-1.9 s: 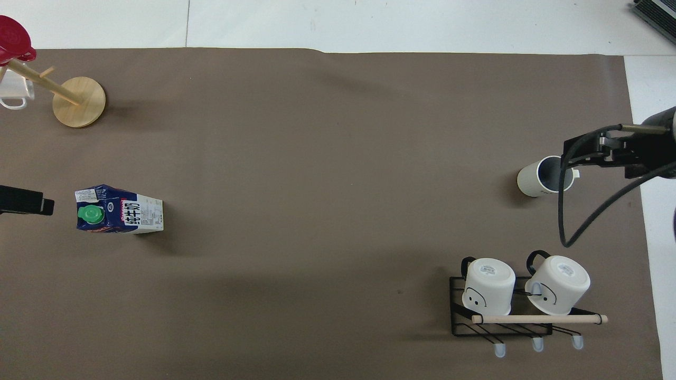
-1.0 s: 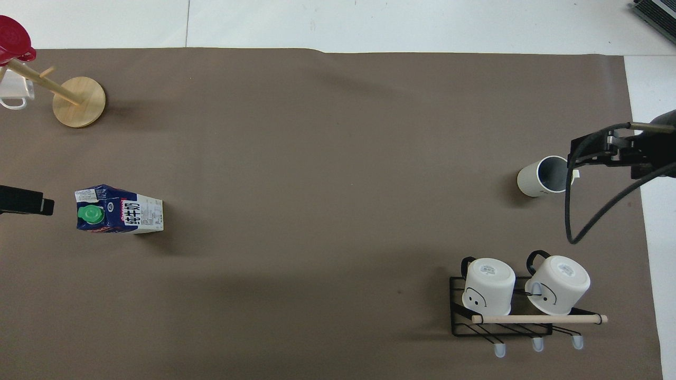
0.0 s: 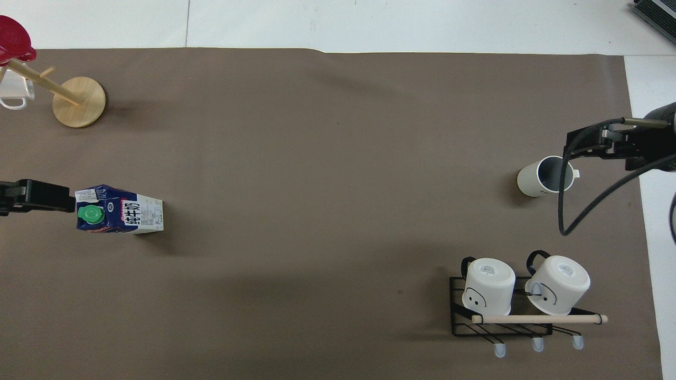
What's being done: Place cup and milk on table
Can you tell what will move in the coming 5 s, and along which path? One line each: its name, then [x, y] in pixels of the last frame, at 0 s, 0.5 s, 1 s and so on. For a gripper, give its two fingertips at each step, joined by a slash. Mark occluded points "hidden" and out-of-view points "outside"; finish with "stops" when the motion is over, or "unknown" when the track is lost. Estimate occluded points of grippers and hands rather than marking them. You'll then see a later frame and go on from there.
white cup with dark interior: [546, 176] [546, 176] [546, 176] [546, 176] [546, 176] [546, 176] [542, 171] [506, 158] hidden hidden [334, 210]
robot's left gripper: [67, 204]/[4, 208] [67, 204]/[4, 208] [62, 204]/outside [62, 204]/outside [64, 204]/[1, 209] [61, 204]/outside [60, 203]/outside [60, 203]/outside [64, 204]/[2, 210] [82, 206]/[25, 212] [94, 205]/[41, 209]
robot's right gripper: [627, 162]/[568, 153] [634, 158]/[576, 150] [618, 159]/[567, 152] [583, 161]/[540, 156] [557, 171]/[519, 166] [543, 171]/[523, 171] [530, 168]/[528, 168] [479, 154]/[477, 154] [407, 164]/[405, 164] [358, 190]/[356, 190] [318, 212]/[316, 212]

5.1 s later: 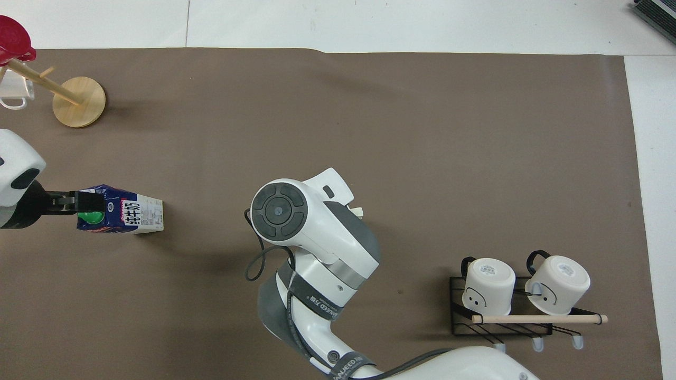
blue and white milk carton: [119, 210] [119, 210] [119, 210] [117, 210] [118, 209] [142, 194] [202, 194] [251, 212] [267, 218] stops
robot's left gripper: [99, 204]/[48, 208] [114, 210]/[67, 212] [117, 211]/[73, 212] [111, 211]/[83, 212] [110, 211]/[86, 212] [119, 193]/[94, 195] [207, 194]/[183, 197] [252, 210]/[229, 213] [267, 213]/[244, 217] [277, 212]/[231, 219] [229, 197]/[176, 203]
robot's right gripper: [316, 215]/[314, 215] [330, 216]/[316, 211] [343, 203]/[308, 189] [416, 178]/[372, 159] [512, 177]/[463, 155] [611, 172]/[547, 160] [620, 187]/[558, 175] [613, 190]/[552, 180] [616, 196]/[556, 185] stops

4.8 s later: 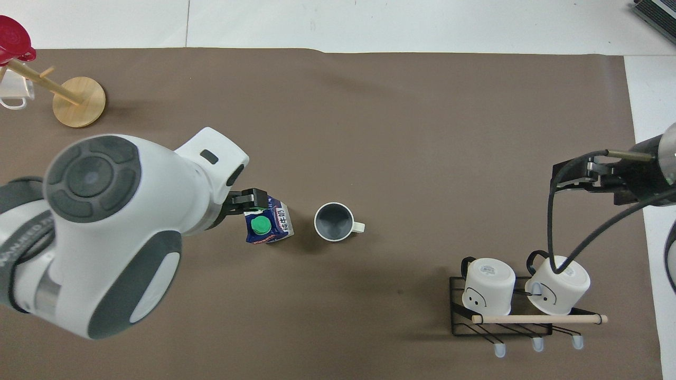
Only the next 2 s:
robot's left gripper: [255, 205]/[204, 212] [155, 189]/[99, 191] [97, 193]/[39, 193] stops

